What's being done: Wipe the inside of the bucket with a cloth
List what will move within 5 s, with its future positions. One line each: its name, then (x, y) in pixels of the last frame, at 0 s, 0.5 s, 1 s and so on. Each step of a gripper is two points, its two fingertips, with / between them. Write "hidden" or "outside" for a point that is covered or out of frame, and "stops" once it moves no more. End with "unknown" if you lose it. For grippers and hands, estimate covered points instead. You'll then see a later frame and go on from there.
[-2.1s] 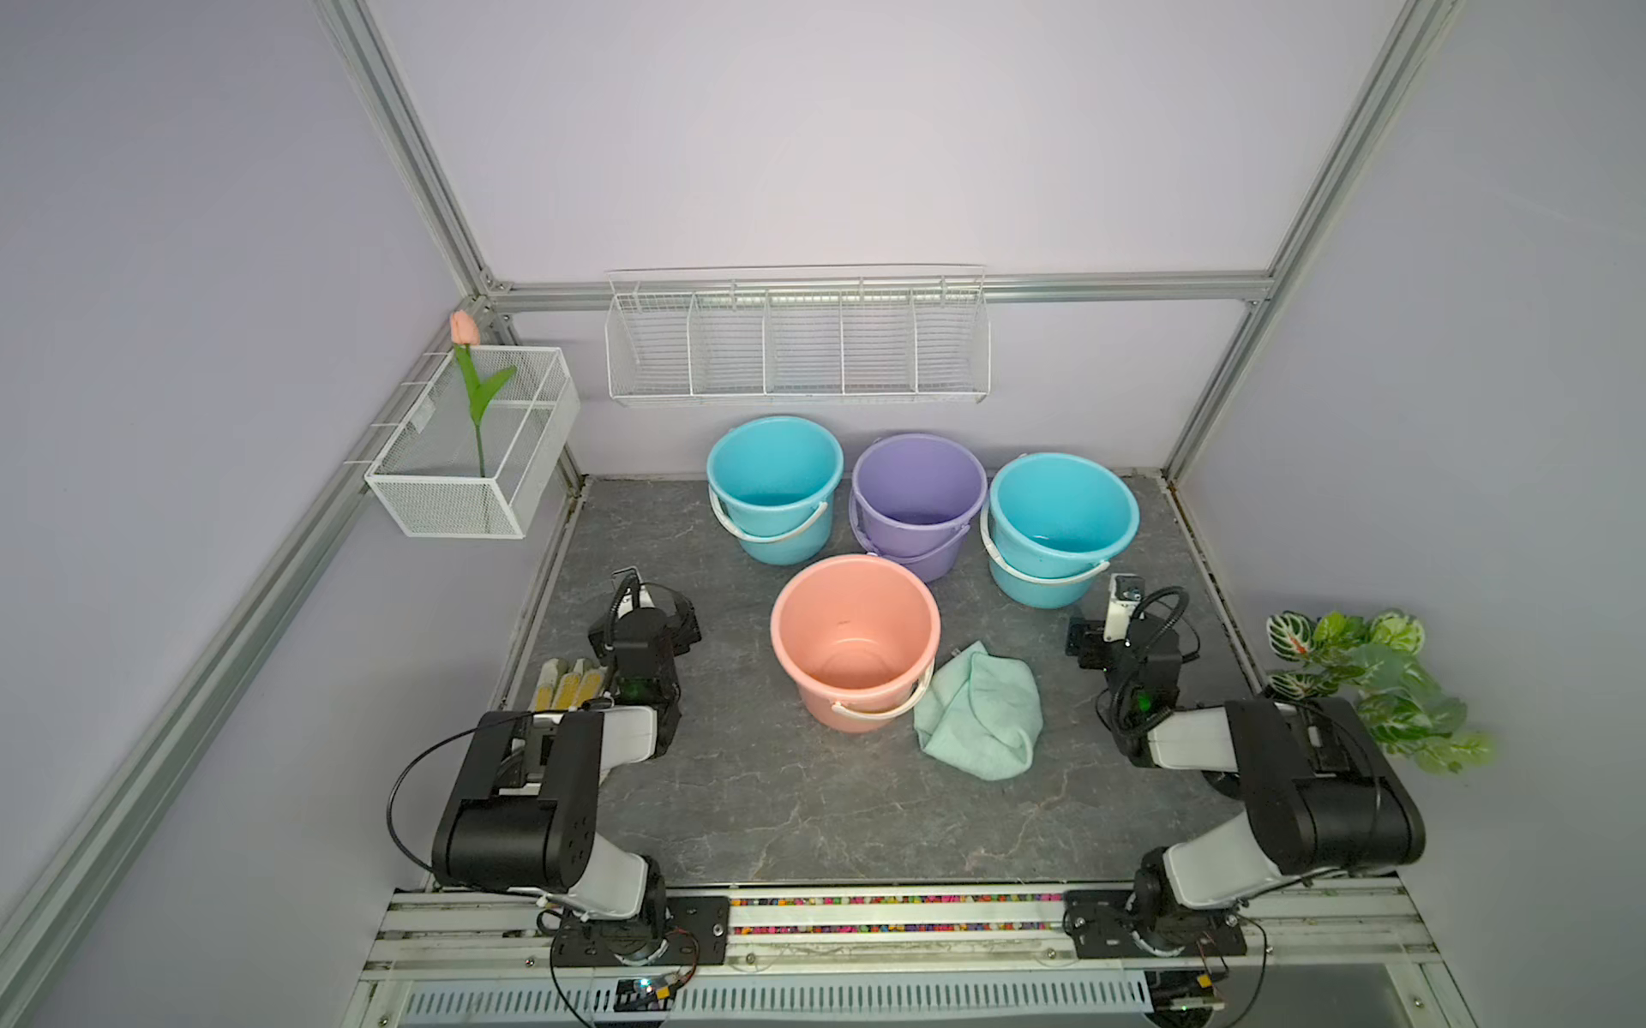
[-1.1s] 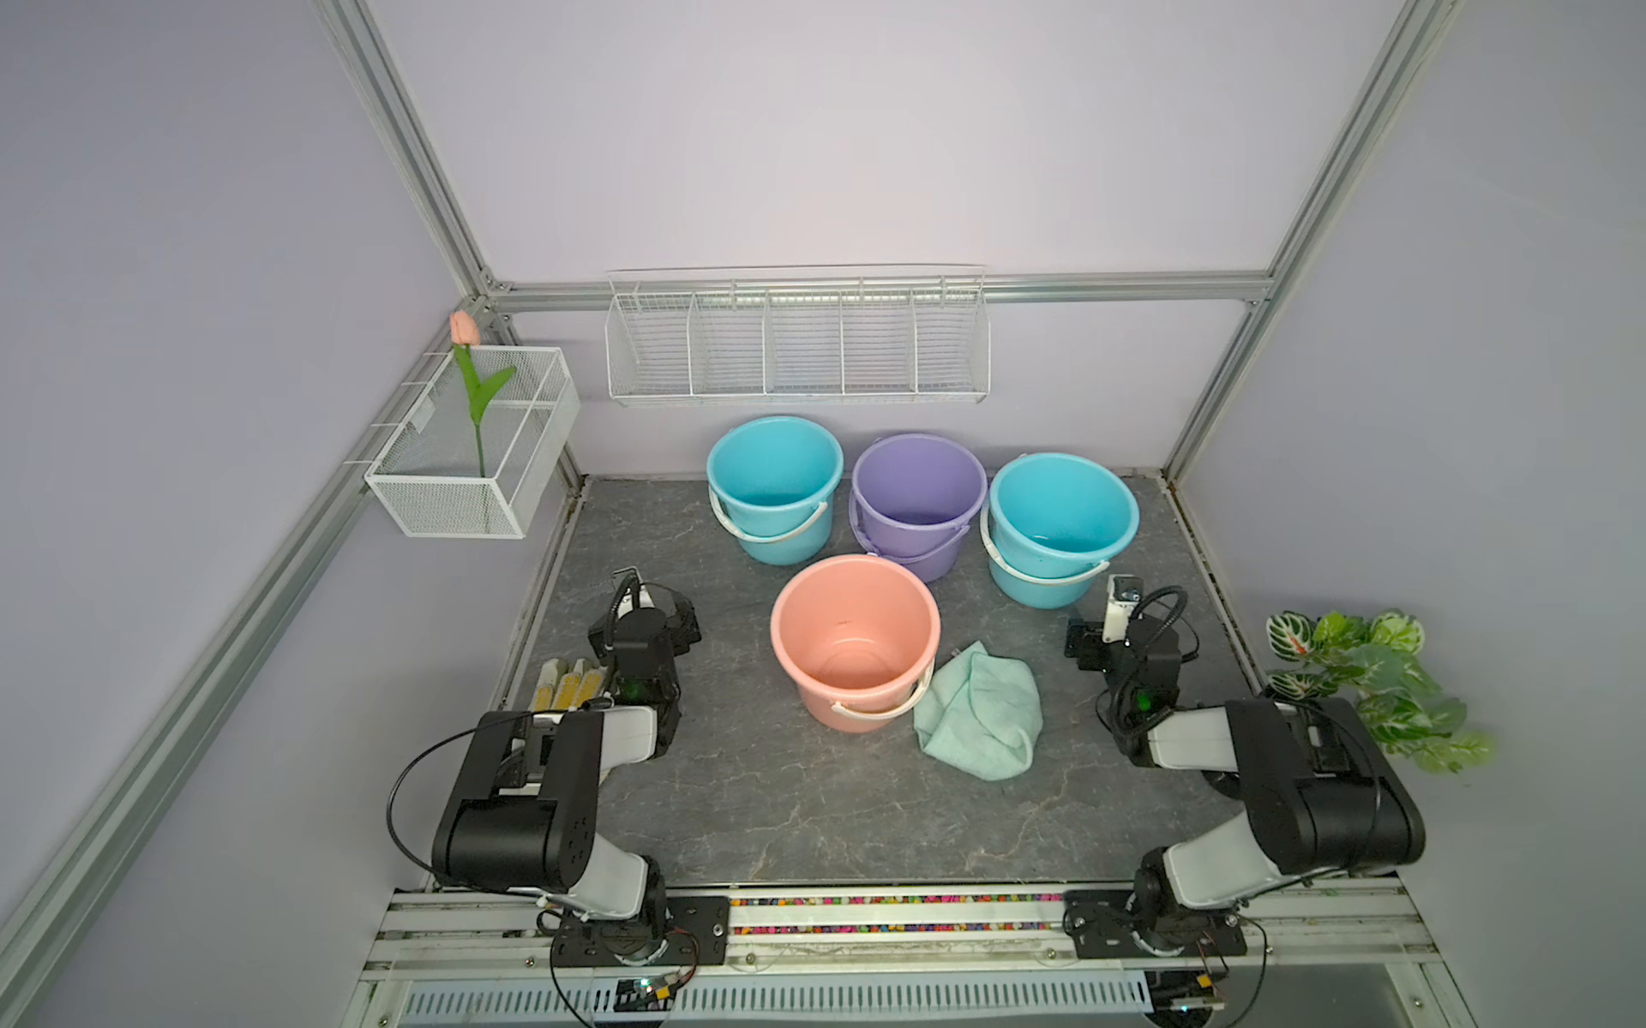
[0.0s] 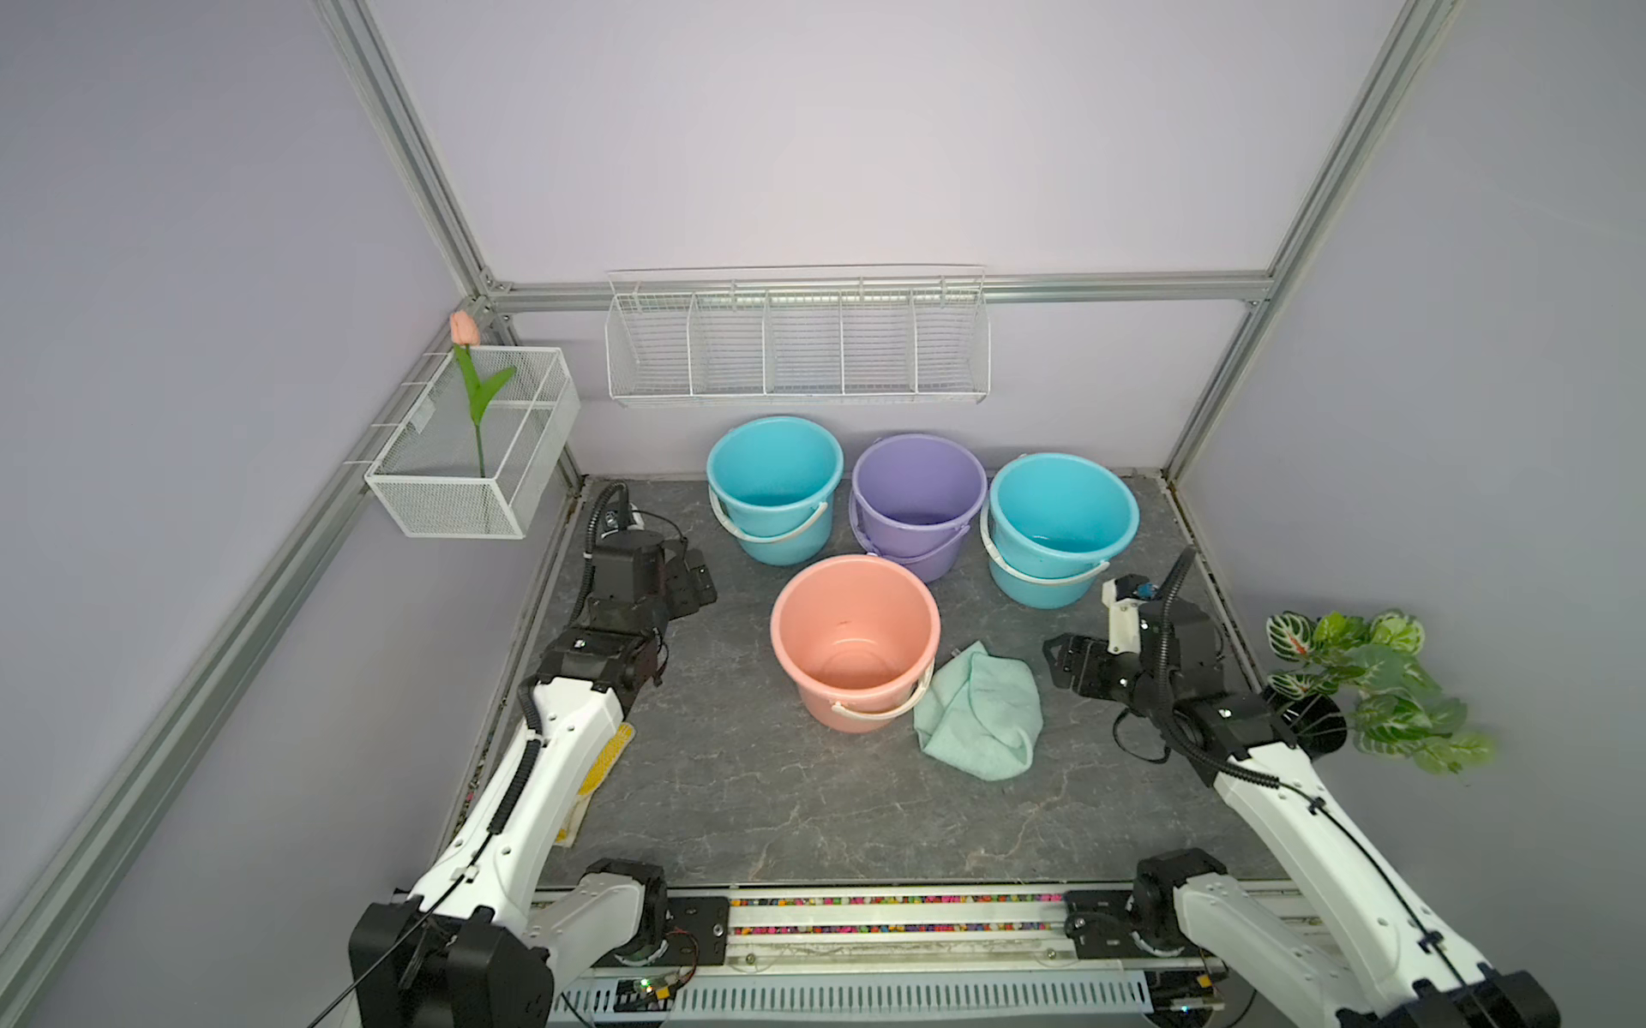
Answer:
mint green cloth: (980, 712) (980, 712) (977, 712) (975, 712) (993, 694) (994, 637) (954, 598) (920, 598) (906, 605) (898, 609) (889, 613)
robot's left gripper: (626, 581)/(695, 560) (628, 588)/(698, 572) (627, 591)/(697, 575) (632, 592)/(702, 577) (634, 593)/(700, 577) (682, 604)/(737, 590) (744, 618)/(783, 603) (775, 624)/(793, 618) (781, 633)/(794, 629) (781, 636)/(790, 634) (795, 630)/(803, 629)
robot's right gripper: (1042, 648)/(1091, 655) (957, 688)/(1012, 679) (947, 707)/(998, 694) (961, 701)/(977, 697) (988, 673)/(993, 672) (1003, 613)/(1008, 612) (948, 572)/(953, 570) (913, 575)/(917, 574) (900, 584)/(904, 582) (890, 588)/(895, 586) (881, 588)/(885, 587)

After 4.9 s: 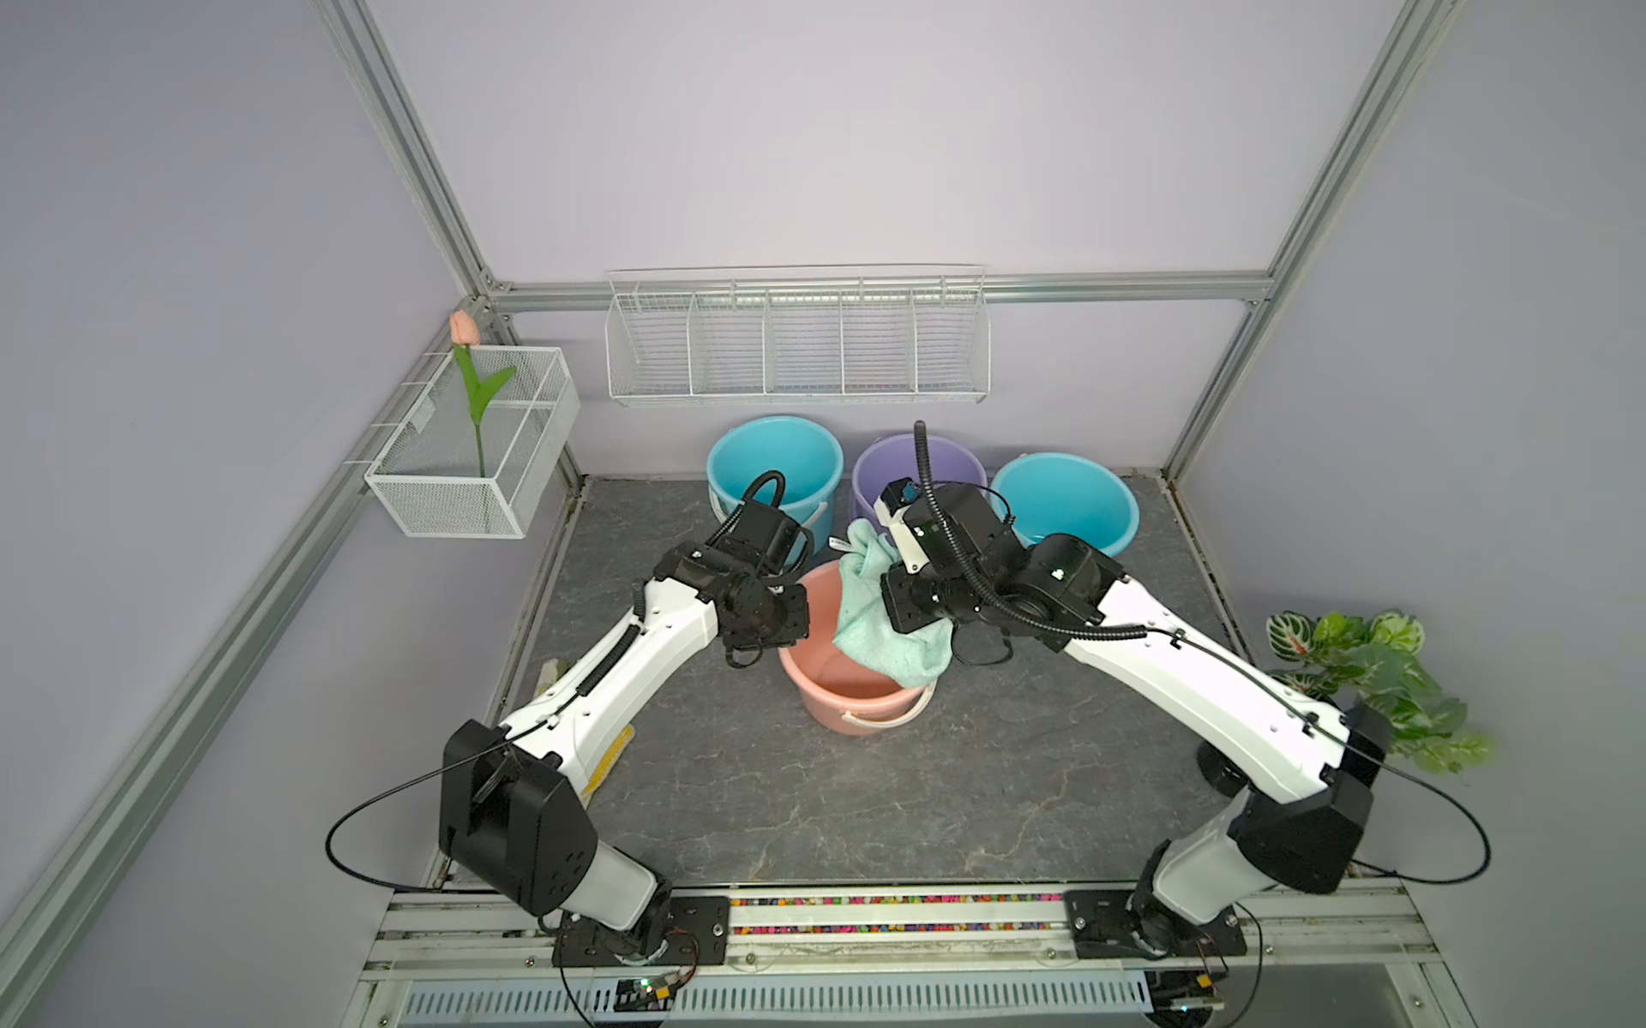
pink bucket: (862, 648) (890, 660) (906, 676) (909, 692) (904, 700) (901, 710) (904, 724) (896, 731) (884, 725) (894, 728) (905, 733)
mint green cloth: (890, 609) (888, 644) (887, 684) (880, 697) (876, 698) (874, 706) (881, 736) (875, 753) (852, 724) (869, 733) (884, 746)
robot's left gripper: (788, 633)/(796, 632) (816, 632)/(825, 633) (832, 642)/(841, 645) (837, 654)/(846, 658) (835, 663)/(843, 667) (832, 664)/(840, 668) (833, 672)/(842, 676) (827, 674)/(835, 679) (823, 663)/(832, 667) (827, 664)/(835, 668) (837, 669)/(845, 674)
robot's right gripper: (883, 586)/(888, 584) (879, 626)/(883, 623) (879, 689)/(881, 684) (874, 698)/(873, 693) (856, 657)/(854, 653) (892, 670)/(889, 667) (900, 734)/(897, 731) (854, 752)/(851, 747) (830, 680)/(829, 677) (868, 678)/(866, 675) (911, 734)/(908, 730)

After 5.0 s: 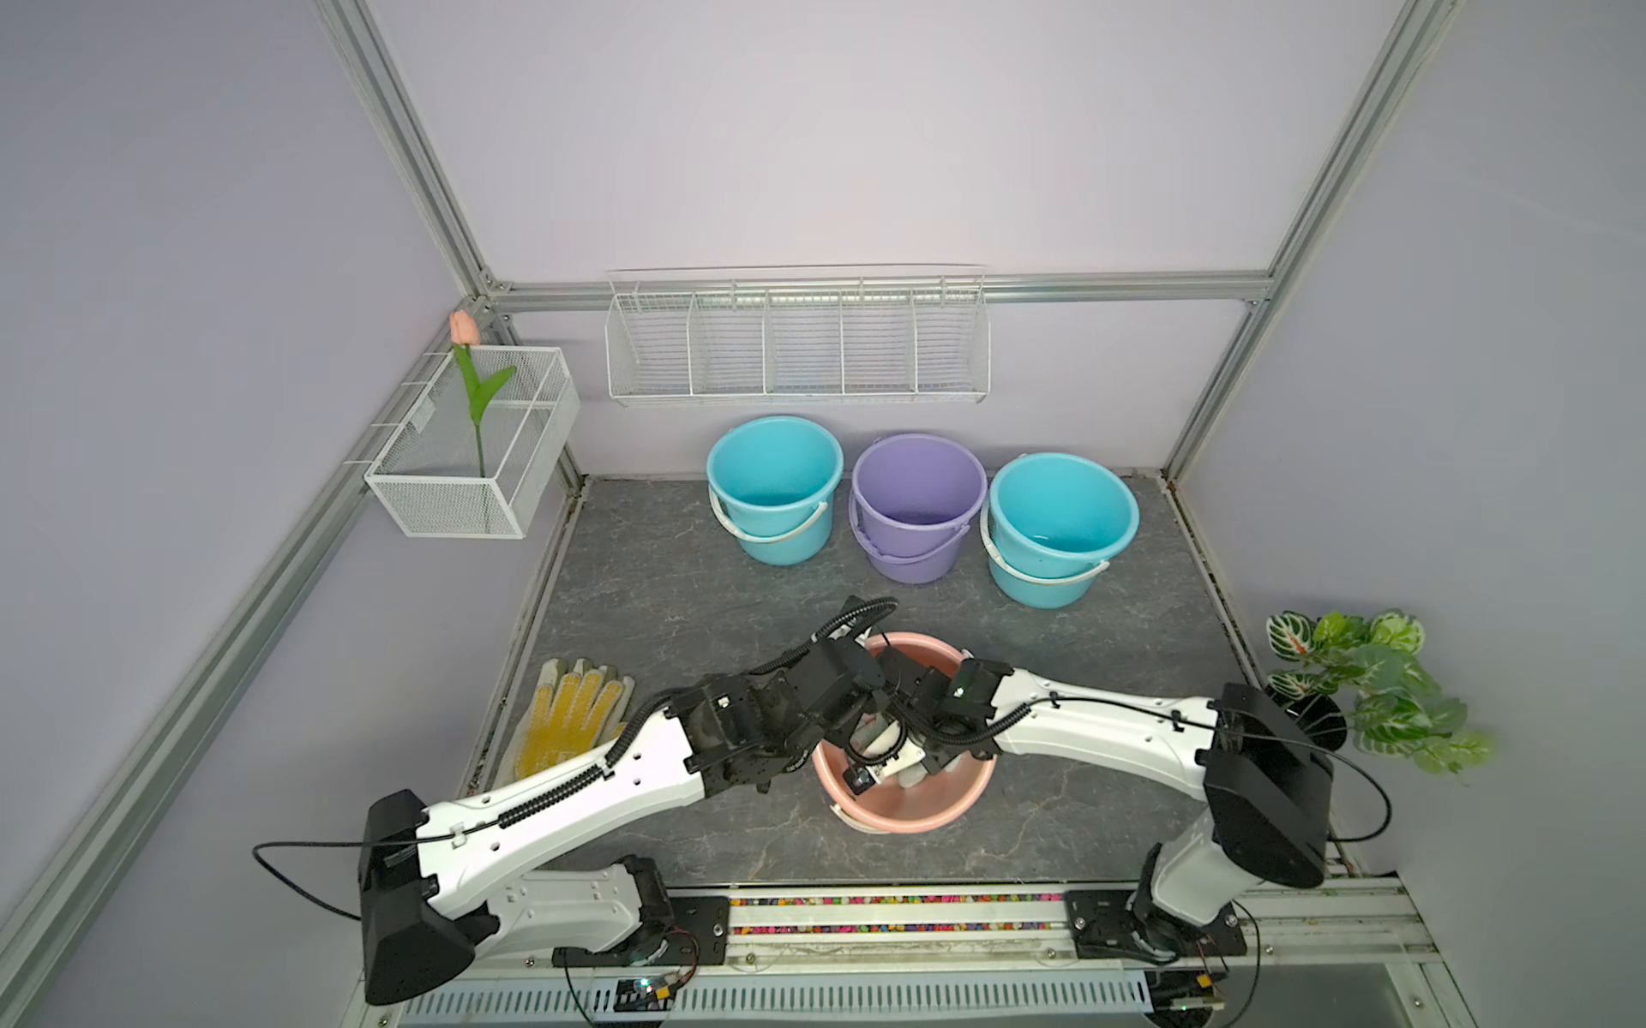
mint green cloth: (885, 745) (878, 759) (868, 766) hidden (887, 707) (897, 750) (886, 741) (880, 702) (899, 697) (912, 701) (937, 682)
robot's left gripper: (836, 668)/(844, 673) (841, 676)/(849, 682) (843, 675)/(851, 681) (835, 670)/(843, 676) (838, 673)/(846, 678) (847, 683)/(856, 688) (855, 688)/(864, 694) (836, 677)/(844, 682) (838, 678)/(847, 683) (860, 664)/(868, 667) (874, 676)/(883, 679)
robot's right gripper: (910, 729)/(908, 726) (883, 781)/(880, 777) (834, 744)/(833, 740) (827, 692)/(827, 688) (861, 691)/(860, 687) (904, 753)/(902, 749) (870, 736)/(869, 732) (853, 669)/(853, 665) (893, 679)/(892, 675) (911, 694)/(911, 689) (921, 662)/(920, 659)

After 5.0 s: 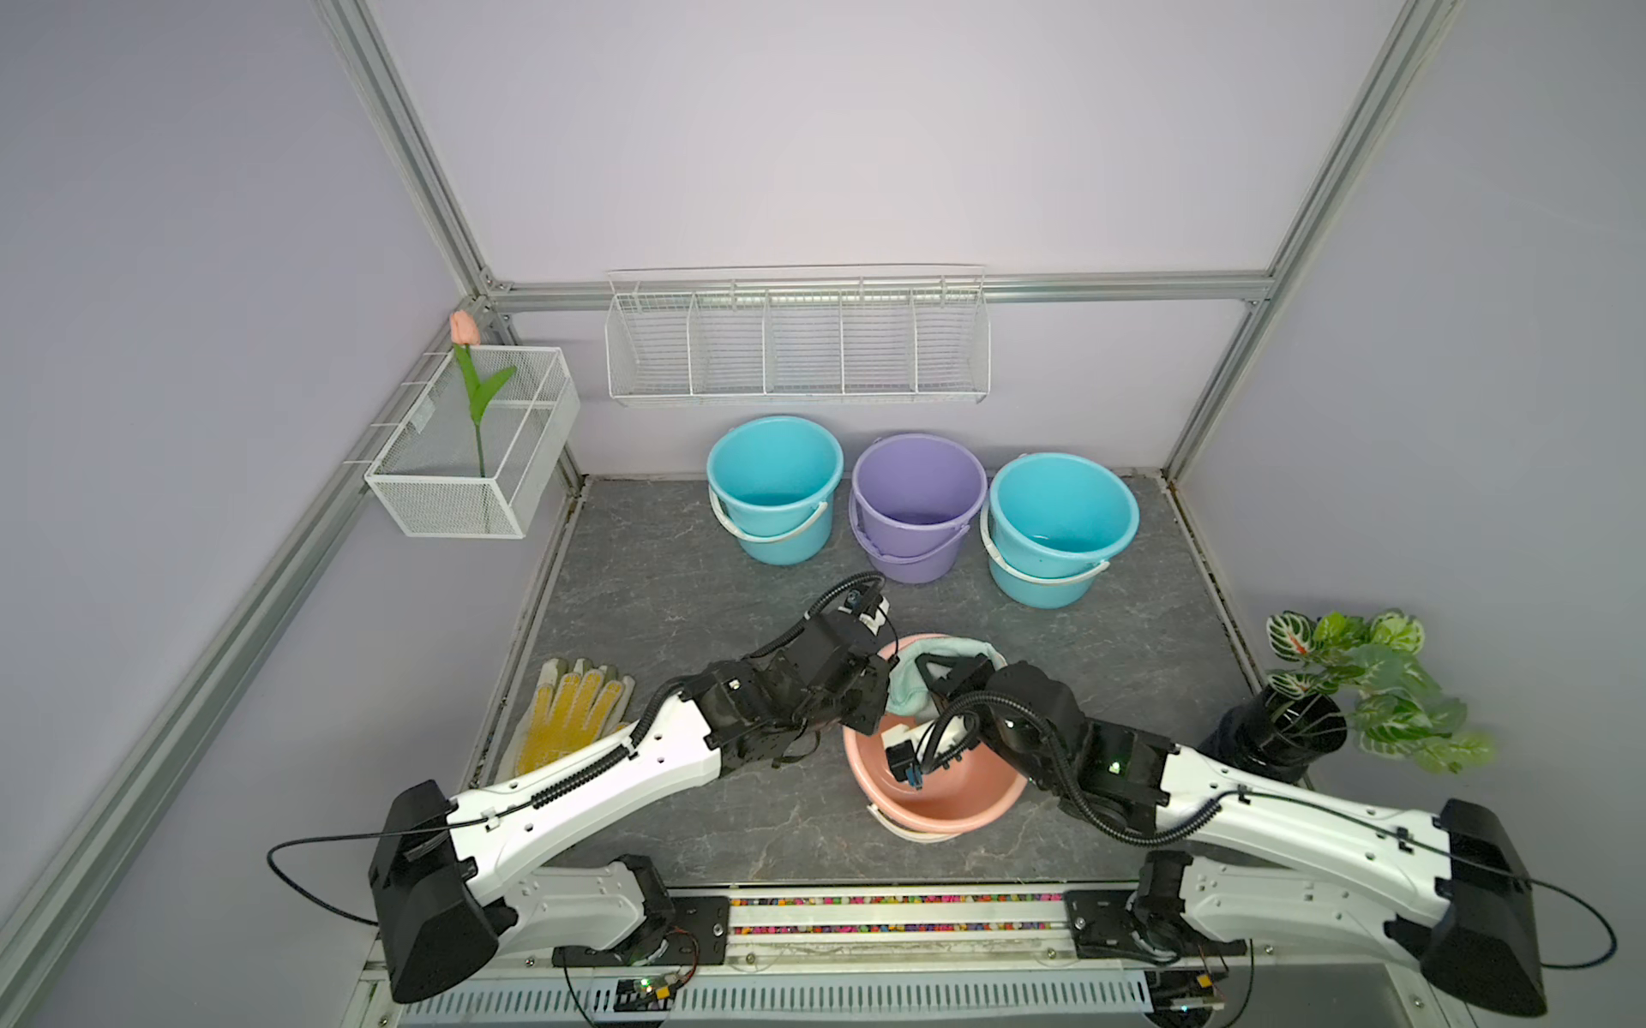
mint green cloth: (939, 681) (916, 699) (896, 710) (904, 708) (910, 708) (909, 710) (908, 712) (917, 712) (927, 712) (951, 724) (953, 745)
robot's right gripper: (922, 660)/(921, 657) (904, 677)/(902, 675) (882, 693)/(880, 690) (889, 689)/(887, 686) (932, 666)/(930, 663) (936, 675)/(933, 671) (915, 695)/(912, 692) (901, 694)/(899, 691) (932, 693)/(930, 689) (946, 689)/(946, 683) (963, 720)/(966, 716)

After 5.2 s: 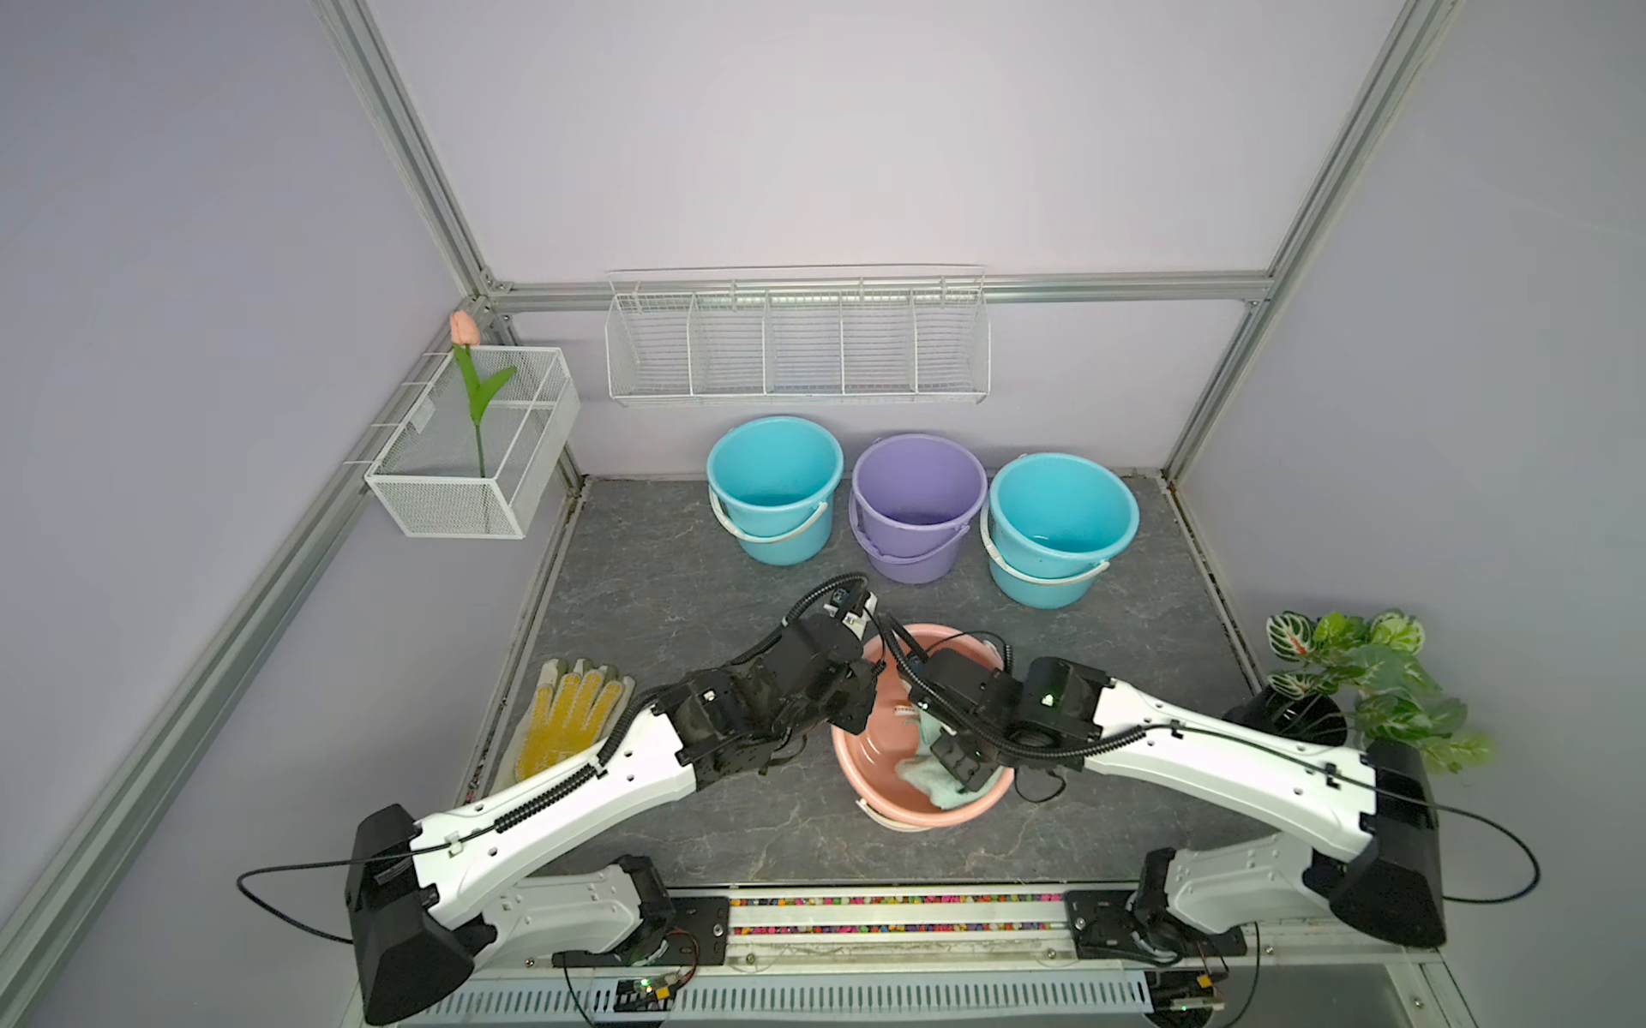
mint green cloth: (946, 756) (924, 763) (899, 759) (905, 759) (917, 763) (906, 763) (891, 759) (882, 752) (891, 749) (887, 742) (870, 728)
robot's right gripper: (956, 740)/(958, 736) (929, 754)/(932, 751) (904, 758)/(907, 756) (905, 754)/(908, 752) (925, 743)/(929, 741) (898, 756)/(902, 754) (871, 764)/(875, 764) (871, 751)/(875, 751) (883, 749)/(887, 749) (888, 738)/(892, 738) (871, 700)/(874, 702)

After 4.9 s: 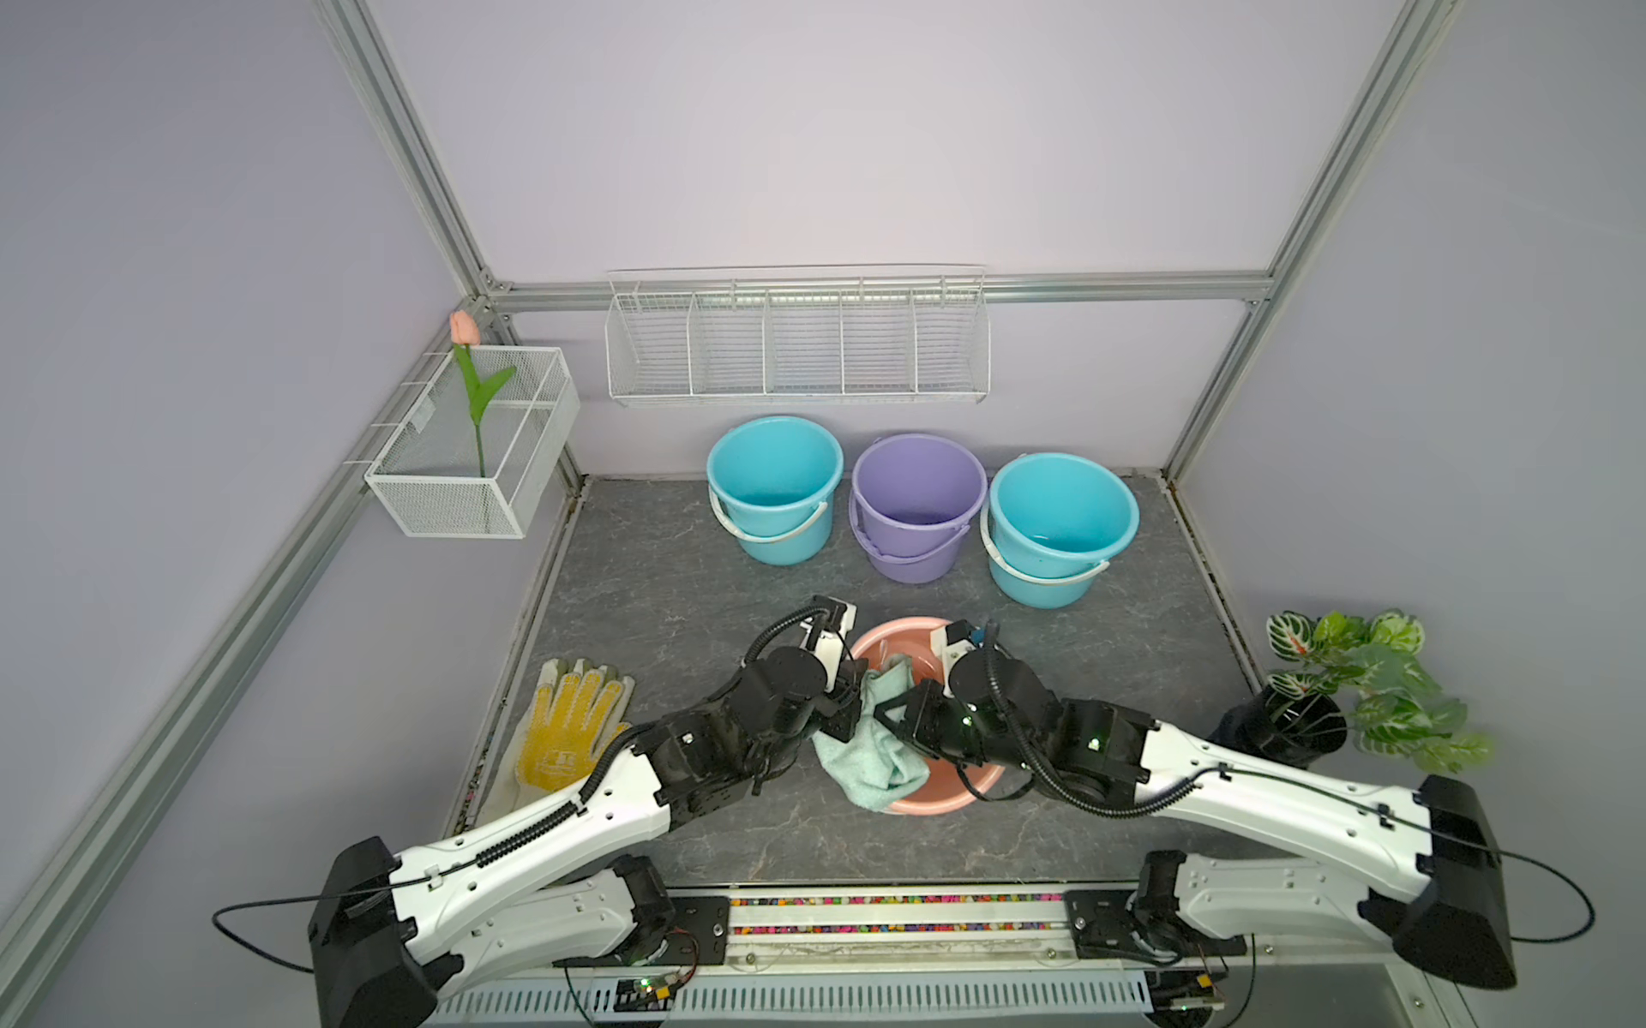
pink bucket: (921, 714) (920, 710) (921, 710) (915, 703) (928, 699) (932, 703) (931, 715) (930, 732) (927, 747) stops
mint green cloth: (872, 735) (871, 719) (878, 724) (875, 722) (889, 722) (911, 700) (924, 680) (928, 675) (925, 692) (909, 708) (898, 732)
robot's left gripper: (857, 660)/(865, 664) (851, 656)/(859, 659) (854, 657)/(862, 661) (844, 656)/(853, 659) (857, 653)/(865, 655) (861, 655)/(869, 657) (862, 659)/(870, 662) (869, 670)/(877, 674) (872, 684)/(880, 688) stops
robot's right gripper: (876, 709)/(879, 711) (858, 691)/(861, 694) (854, 696)/(856, 699) (845, 695)/(848, 698) (866, 694)/(869, 696) (914, 678)/(918, 680) (928, 657)/(932, 655) (929, 666)/(931, 662) (908, 687)/(906, 684) (883, 696)/(881, 694) (881, 715)/(877, 713)

